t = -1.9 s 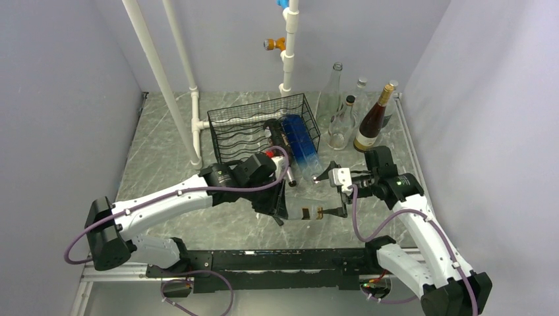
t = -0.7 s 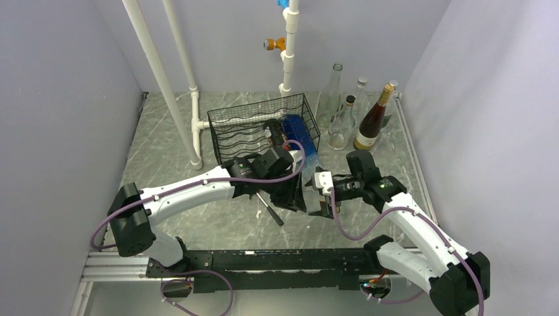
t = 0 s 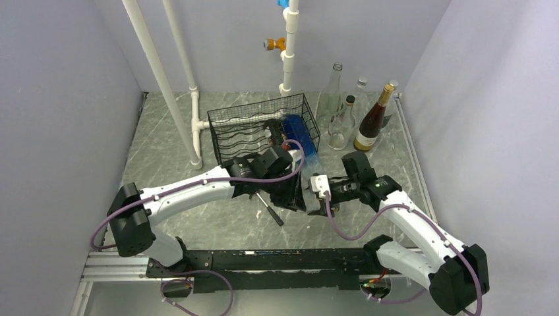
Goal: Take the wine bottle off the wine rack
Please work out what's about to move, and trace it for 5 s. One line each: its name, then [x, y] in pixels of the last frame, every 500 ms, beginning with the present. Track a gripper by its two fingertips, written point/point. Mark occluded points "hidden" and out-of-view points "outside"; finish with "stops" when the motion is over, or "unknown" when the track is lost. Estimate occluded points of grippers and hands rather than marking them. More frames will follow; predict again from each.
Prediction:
clear square bottle with black cap: [316, 201] [317, 202] [320, 203] [324, 203] [329, 195] [341, 185] [352, 171] [360, 161] [366, 152] [373, 144] [377, 141]
robot's left gripper: [298, 209]/[305, 209] [300, 208]/[315, 208] [296, 195]/[312, 201] [289, 191]/[299, 211] [284, 186]/[294, 210] [269, 186]/[282, 208] [261, 187]/[273, 209] [257, 188]/[270, 209] [255, 189]/[268, 210] stops
robot's right gripper: [308, 213]/[304, 193] [310, 214]/[306, 193] [314, 215]/[310, 194] [317, 212]/[315, 191] [322, 202]/[323, 182] [336, 187]/[341, 169] [345, 176]/[353, 160] [355, 154]/[367, 140] [361, 147]/[375, 136] [367, 141]/[382, 133] [371, 135]/[387, 129]

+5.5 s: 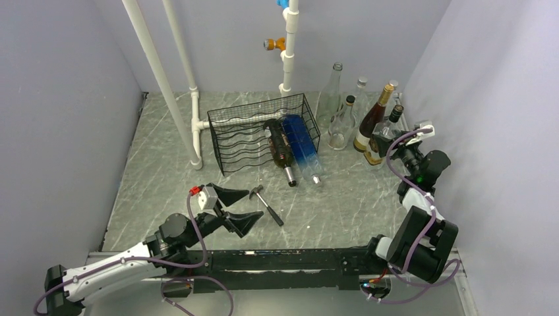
clear square bottle with black cap: [382, 139] [389, 142] [386, 141] [362, 143] [356, 142] [354, 141] [354, 141] [355, 143] stops
robot's right gripper: [376, 134]/[393, 129] [384, 135]/[401, 134] [383, 135]/[400, 134] [357, 138]/[371, 131] [348, 137]/[363, 131] [347, 136]/[362, 130] [347, 136]/[362, 130] [349, 137]/[363, 130] [347, 136]/[367, 126] [350, 134]/[370, 120] [355, 130]/[375, 113]

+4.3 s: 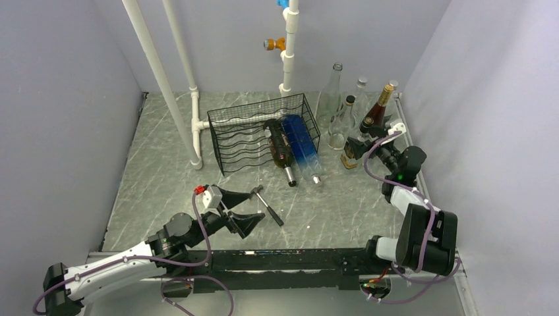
robot's left gripper: [250, 195]/[264, 213] [250, 195]/[264, 212] [249, 195]/[264, 211] [250, 196]/[266, 210] [252, 194]/[268, 208] [251, 190]/[271, 198] [258, 179]/[281, 184] [269, 175]/[291, 176] [273, 174]/[295, 172] [275, 174]/[292, 171] [278, 171]/[292, 169]
robot's right gripper: [348, 137]/[369, 125] [351, 133]/[372, 117] [359, 129]/[380, 109] [350, 156]/[366, 130] [340, 183]/[351, 158] [340, 182]/[352, 159] stops

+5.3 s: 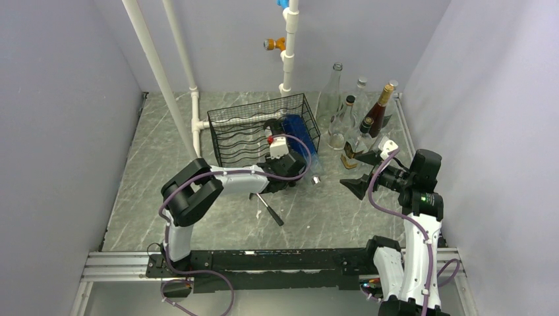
dark wine bottle: [281, 148] [281, 148] [279, 154] [273, 164] [271, 173] [273, 180] [275, 186] [277, 194] [282, 203] [292, 208] [302, 212]
robot's left gripper: [280, 171]/[292, 168] [282, 172]/[288, 170] [280, 179]/[287, 177] [273, 187]/[280, 186] [268, 198]/[276, 197] [268, 207]/[275, 207] [266, 212]/[273, 212] [261, 221]/[268, 223] [262, 227]/[269, 230] [271, 232]/[277, 235] [278, 234]/[284, 236]
robot's right gripper: [341, 179]/[355, 157] [341, 179]/[356, 157] [341, 179]/[356, 157] [341, 179]/[356, 157] [341, 180]/[356, 157] [341, 179]/[356, 157] [341, 180]/[355, 158] [338, 189]/[349, 164] [331, 207]/[334, 177] [320, 222]/[311, 192] [314, 227]/[302, 200]

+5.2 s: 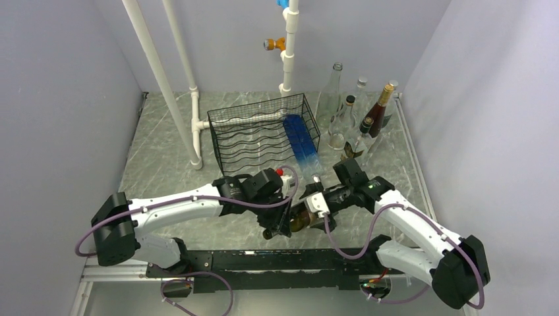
dark wine bottle: [306, 213] [307, 213] [308, 213] [309, 213] [311, 213] [314, 213] [319, 212] [322, 210] [323, 207] stops
robot's left gripper: [283, 233]/[290, 235] [289, 230]/[295, 232] [292, 228]/[298, 229] [292, 228]/[298, 229] [291, 224]/[303, 225] [285, 219]/[299, 221] [283, 212]/[296, 217] [279, 202]/[292, 211] [274, 193]/[282, 213] [281, 188]/[290, 218] [296, 177]/[308, 205]

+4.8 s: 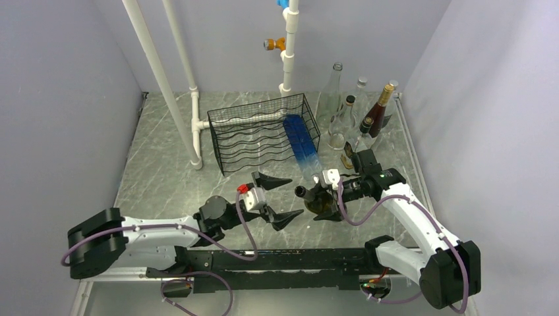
dark wine bottle: [323, 203] [324, 203] [325, 203] [324, 203] [321, 205] [315, 205] [301, 207] [269, 199] [226, 182] [195, 179] [175, 179]
robot's left gripper: [292, 181]/[303, 209] [306, 175]/[316, 199] [314, 179]/[321, 198] [318, 184]/[321, 192] [317, 183]/[320, 190] [313, 183]/[317, 191] [302, 184]/[305, 192] [272, 170]/[277, 177] [224, 156]/[231, 161] [191, 148]/[200, 150] [154, 146]/[162, 144]

